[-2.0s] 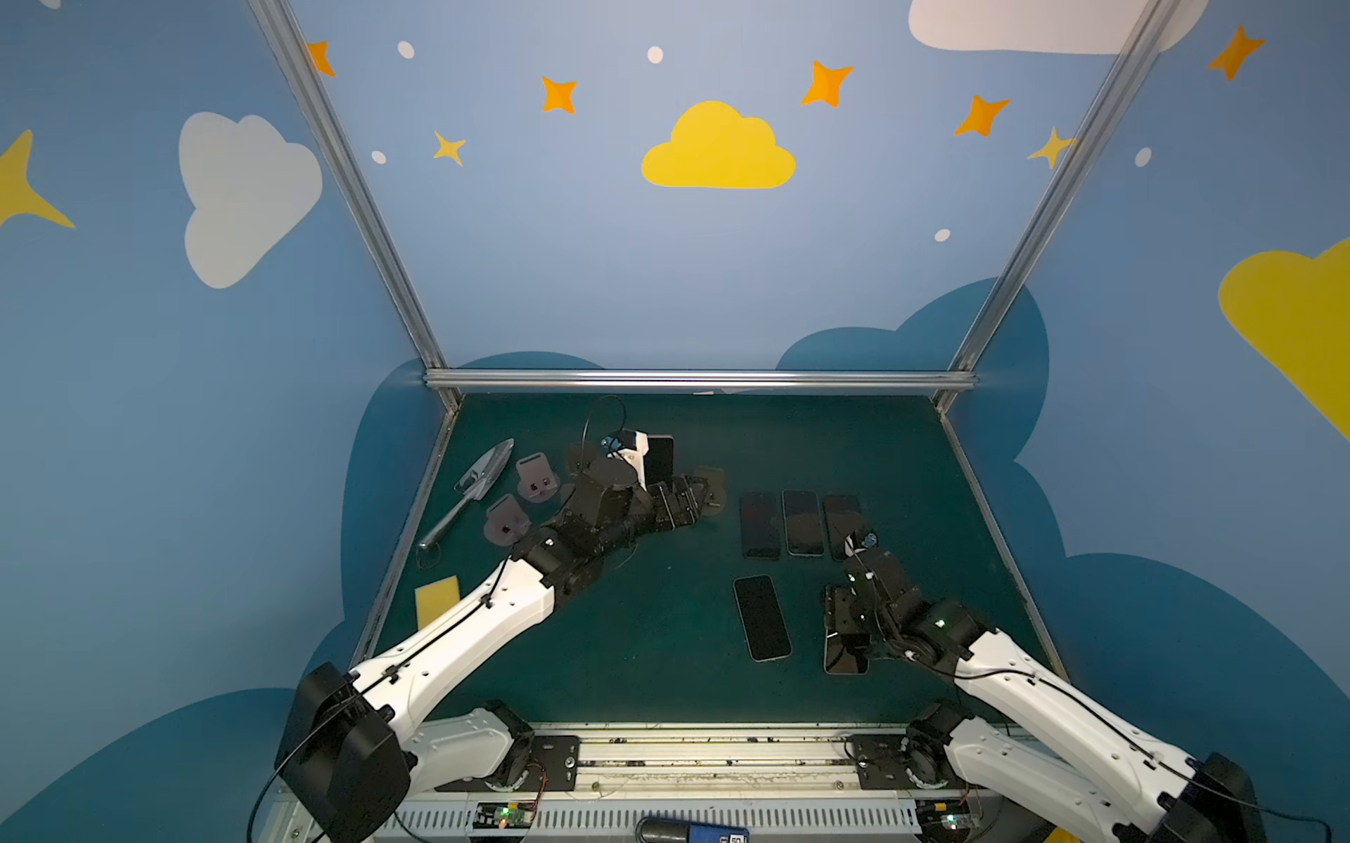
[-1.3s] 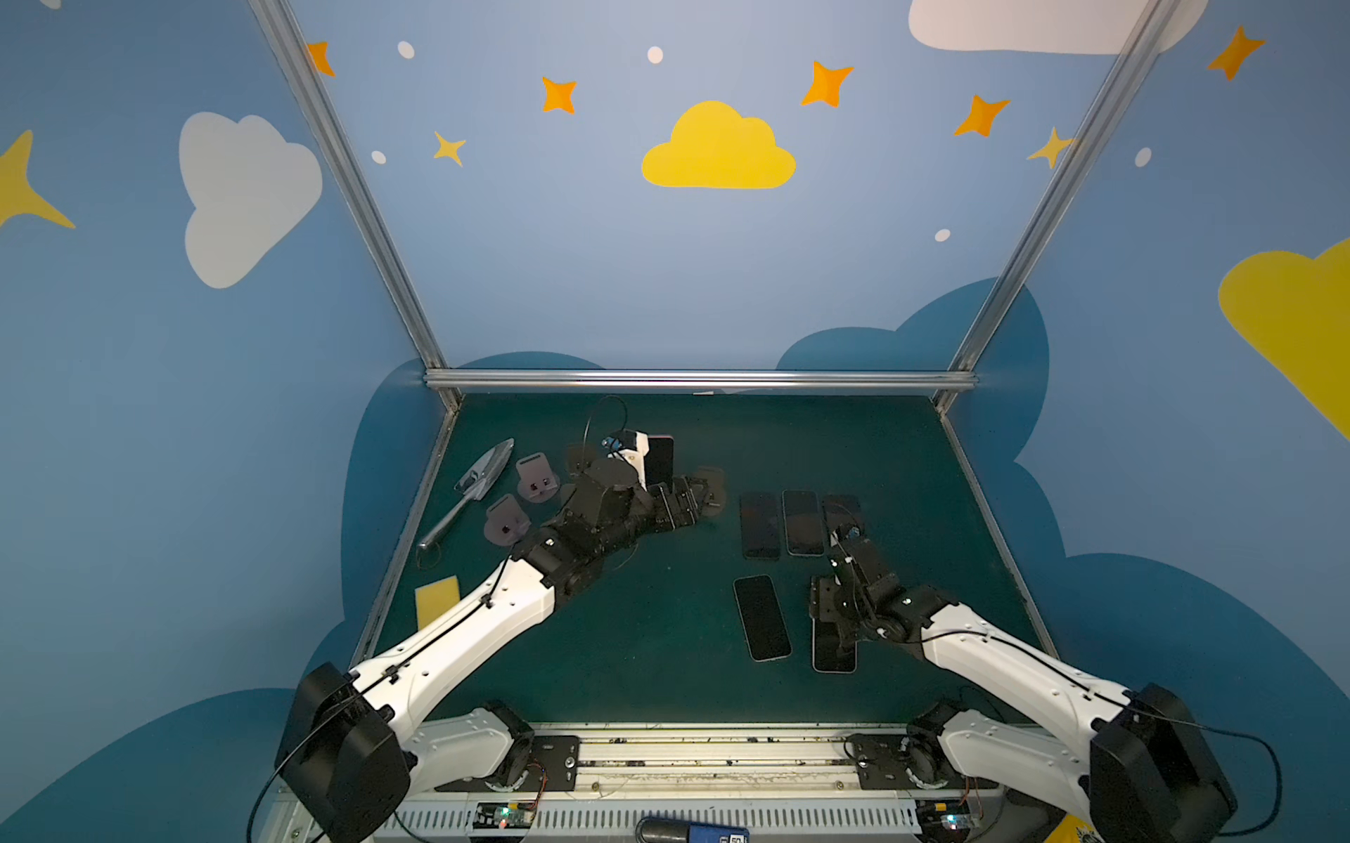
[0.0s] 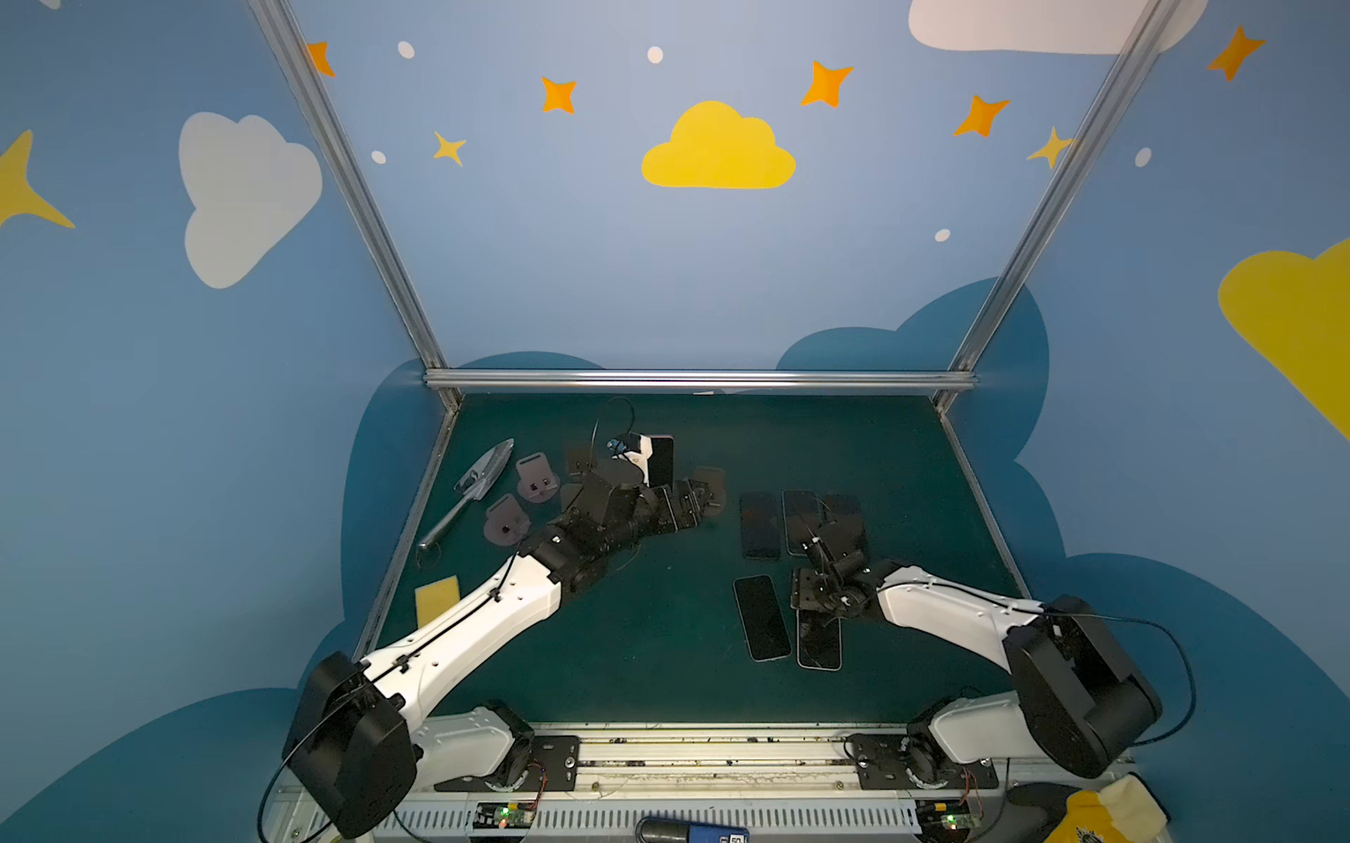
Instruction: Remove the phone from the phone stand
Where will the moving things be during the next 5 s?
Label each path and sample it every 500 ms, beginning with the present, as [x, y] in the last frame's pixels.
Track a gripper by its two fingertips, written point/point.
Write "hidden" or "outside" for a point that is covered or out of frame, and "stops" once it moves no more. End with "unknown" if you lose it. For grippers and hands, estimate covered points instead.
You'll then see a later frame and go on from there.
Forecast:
left gripper: [702, 481]/[711, 506] [702, 483]/[711, 506] [703, 482]/[712, 505] [705, 481]/[713, 504] [704, 480]/[712, 503] [693, 474]/[699, 500] [677, 473]/[684, 501] [669, 468]/[678, 498] [651, 456]/[661, 486] [643, 451]/[654, 480] [643, 449]/[654, 478]
right gripper: [793, 594]/[840, 596] [791, 586]/[838, 588] [789, 585]/[840, 587] [789, 583]/[842, 585] [792, 573]/[842, 575] [813, 536]/[849, 542] [803, 537]/[840, 545] [738, 514]/[776, 518] [687, 485]/[727, 489] stops

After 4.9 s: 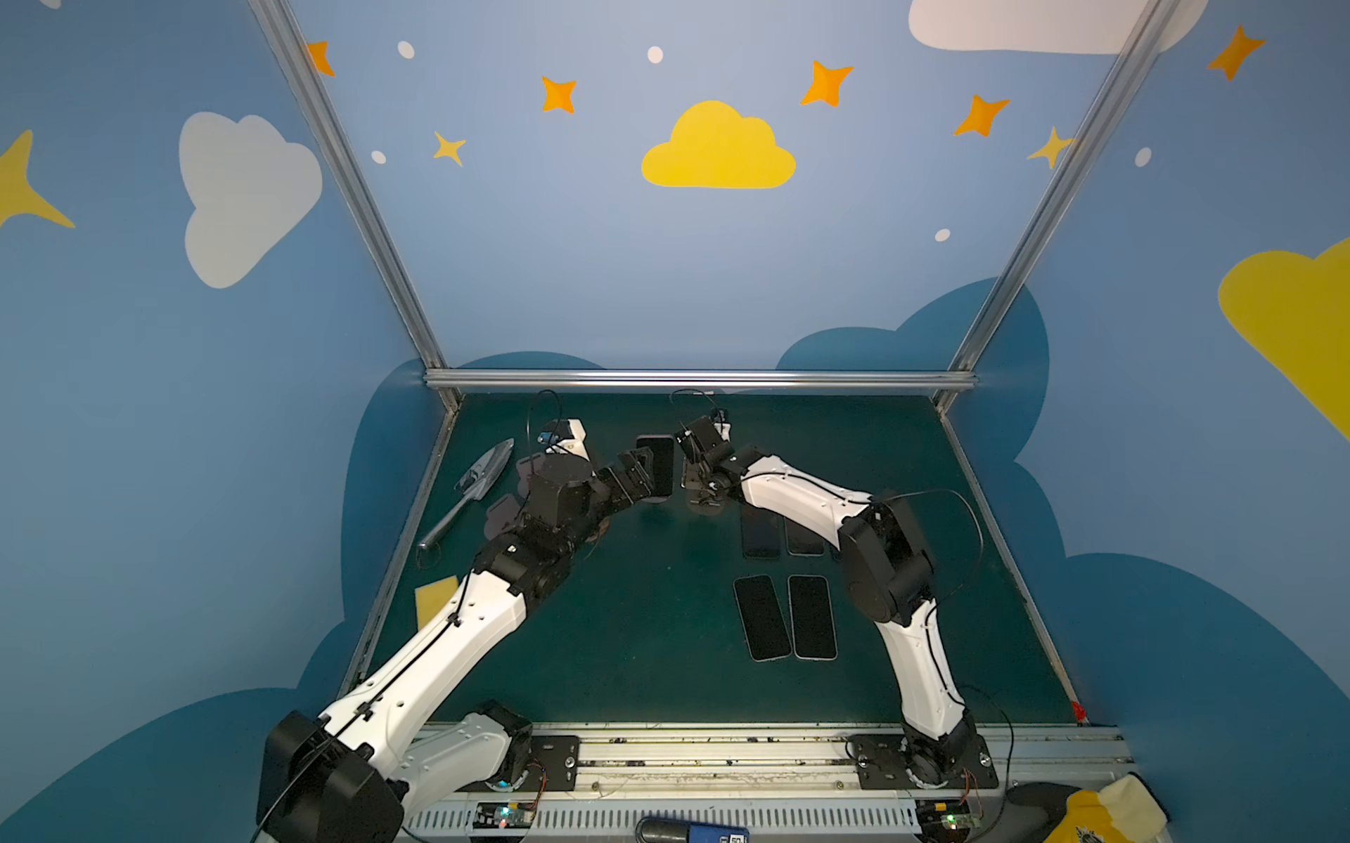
brown phone stand: [707, 491] [709, 487] [716, 462] stops
left gripper: [643, 449]/[654, 478] [641, 447]/[652, 476] [643, 445]/[654, 475] [643, 445]/[654, 474] [633, 441]/[644, 469] [604, 439]/[620, 462] [588, 436]/[607, 457] [591, 438]/[610, 459] [593, 438]/[612, 459] [597, 436]/[615, 459] [604, 436]/[621, 459]
right gripper: [683, 478]/[723, 483] [688, 478]/[726, 481] [700, 454]/[734, 456] [696, 449]/[738, 451] [691, 425]/[733, 427] [653, 435]/[697, 437] [627, 443]/[675, 445] [627, 459]/[675, 462] stops

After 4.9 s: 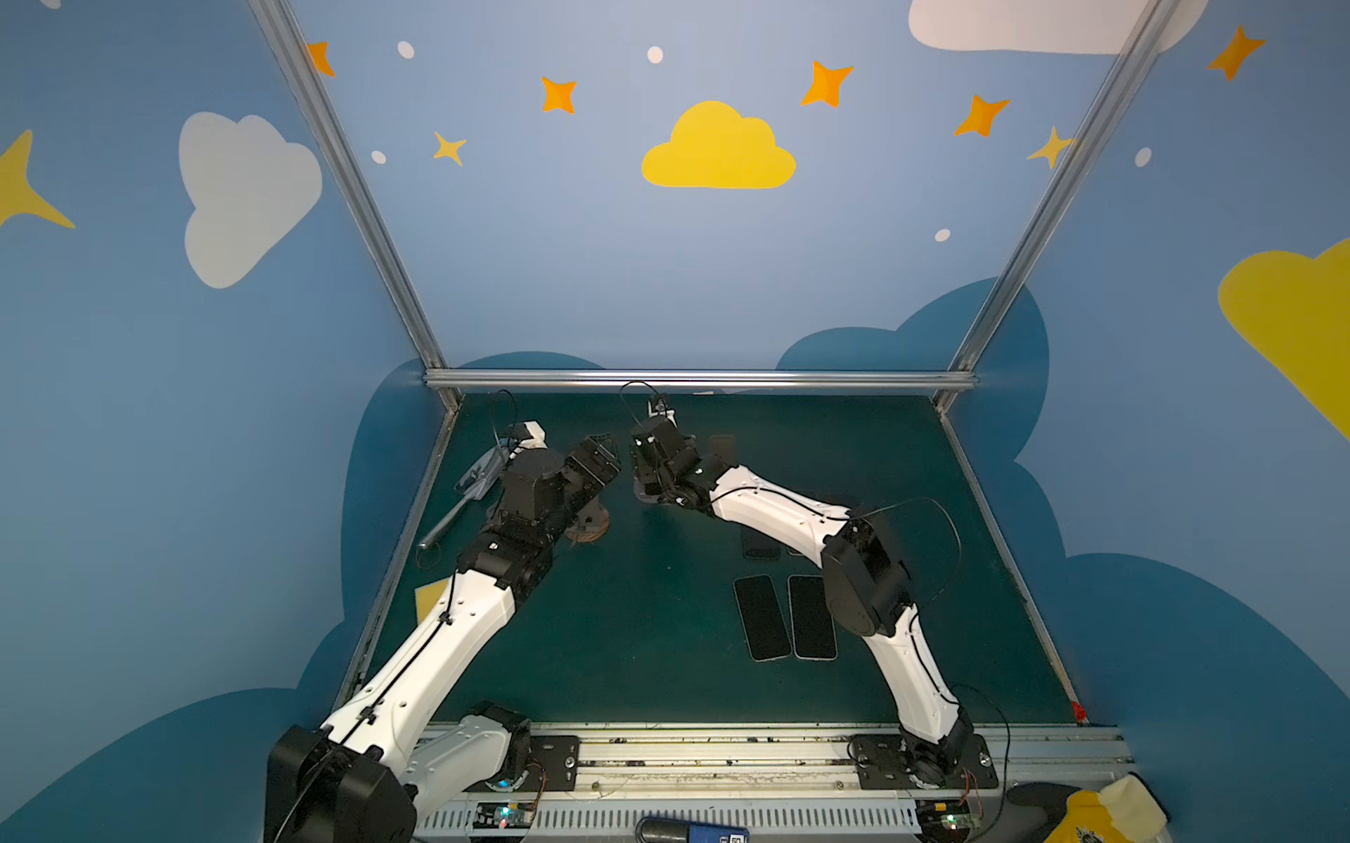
black phone: [654, 462] [662, 455] [729, 492] [796, 530] [863, 567] [879, 602] [887, 623] [885, 627] [879, 626] [869, 624] [859, 620]
left gripper: [603, 436]/[620, 459] [607, 434]/[624, 457] [635, 450]/[650, 474] [662, 465]/[675, 491] [690, 481]/[700, 508] [694, 484]/[705, 508] stops
right gripper: [633, 462]/[675, 462] [641, 453]/[683, 453] [708, 489]/[749, 490] [775, 525]/[816, 528] [842, 561]/[882, 565] [858, 592]/[900, 598] [865, 607]/[908, 616] [861, 606]/[906, 617] [855, 602]/[902, 612] [849, 597]/[896, 608] [841, 588]/[889, 600]

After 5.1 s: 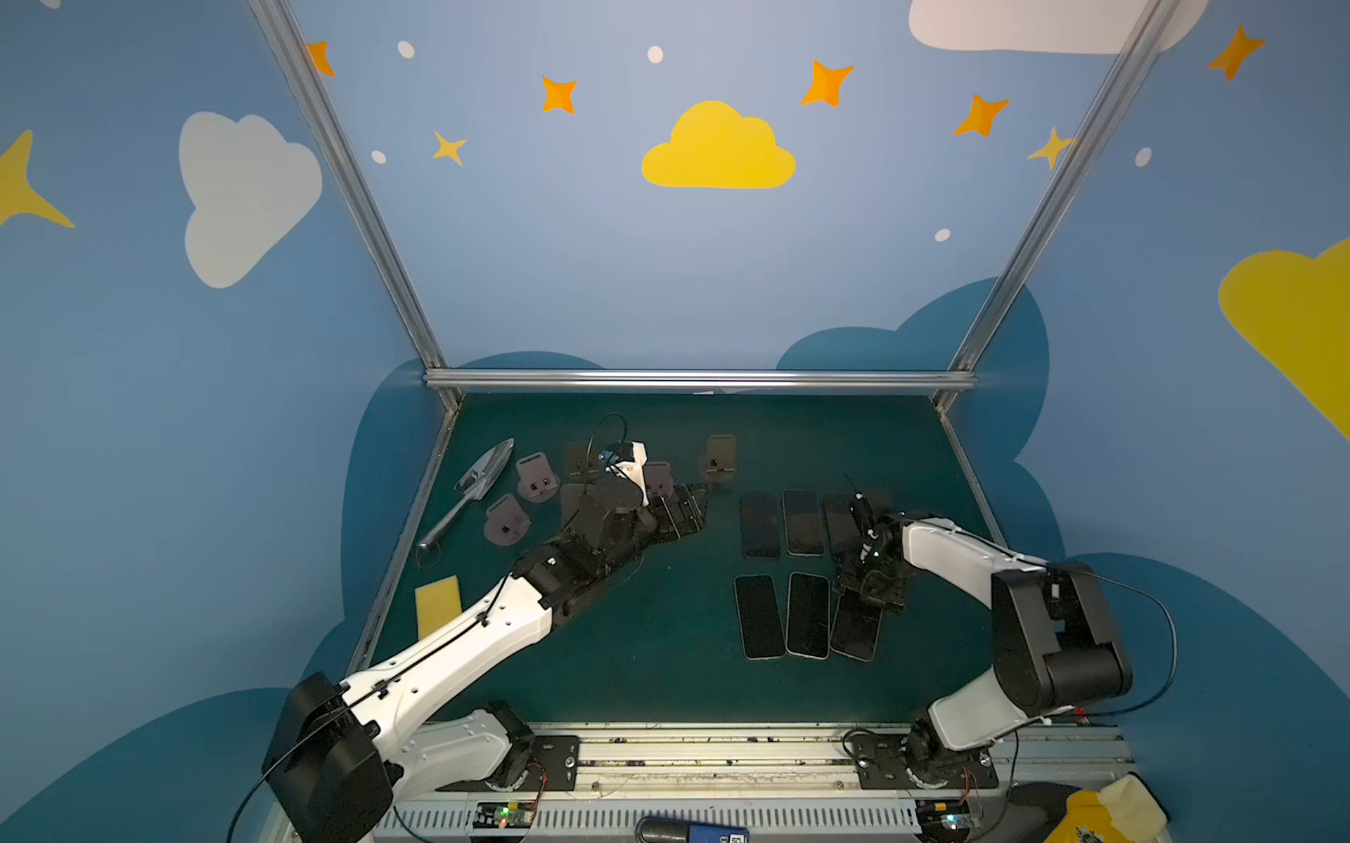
left gripper: [702, 487]/[711, 510] [702, 487]/[711, 510] [702, 487]/[711, 510] [702, 487]/[711, 510] [654, 466]/[662, 506] [574, 527]/[588, 561] [555, 518]/[567, 544] [559, 508]/[570, 535] stops
right gripper: [840, 586]/[888, 599] [837, 584]/[890, 599] [837, 580]/[894, 596] [844, 569]/[897, 584] [854, 516]/[858, 554] [837, 518]/[840, 561] stops

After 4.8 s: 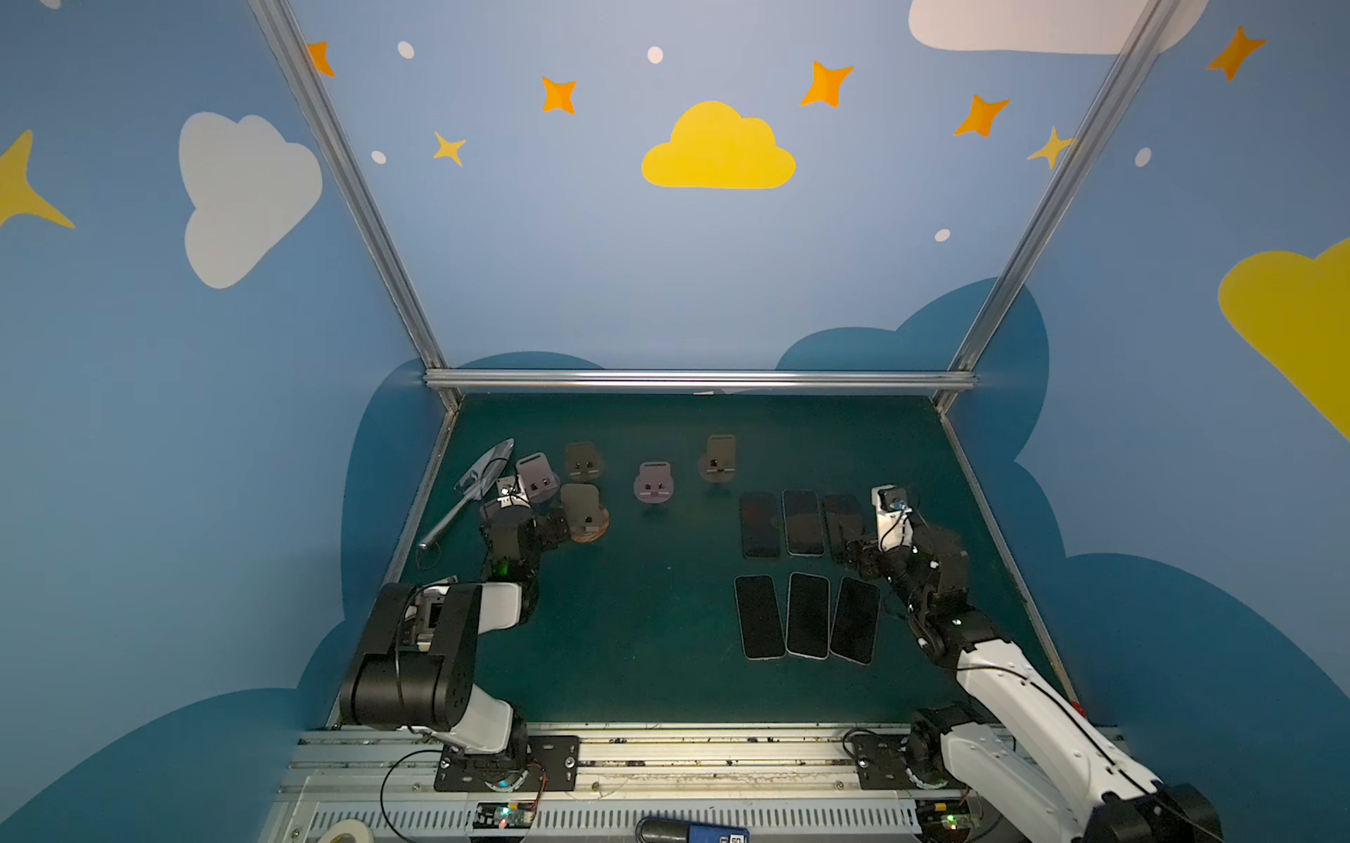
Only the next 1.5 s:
right gripper: [837, 527]/[842, 563] [849, 513]/[852, 549] [859, 502]/[861, 538] [861, 508]/[863, 544]

